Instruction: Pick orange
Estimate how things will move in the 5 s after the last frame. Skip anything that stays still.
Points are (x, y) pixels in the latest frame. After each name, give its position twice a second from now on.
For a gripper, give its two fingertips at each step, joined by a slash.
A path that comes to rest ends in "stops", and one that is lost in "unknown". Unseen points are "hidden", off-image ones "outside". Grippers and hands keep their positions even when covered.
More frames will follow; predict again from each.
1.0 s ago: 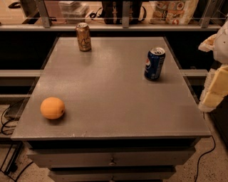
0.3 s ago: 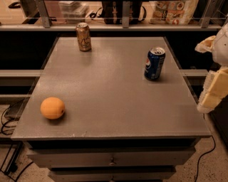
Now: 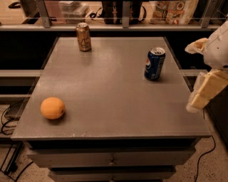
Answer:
orange: (53, 108) (53, 108) (53, 108) (53, 108) (53, 108) (53, 108) (53, 108) (53, 108) (53, 108) (58, 101) (68, 87)
robot gripper: (192, 109)/(186, 49) (159, 104)/(157, 47) (148, 102)/(146, 46) (128, 110)/(125, 56) (100, 120)/(93, 67) (78, 123)/(73, 74) (61, 125)/(58, 79) (49, 126)/(47, 86) (41, 121)/(40, 98) (46, 112)/(46, 93) (58, 96)/(55, 79)

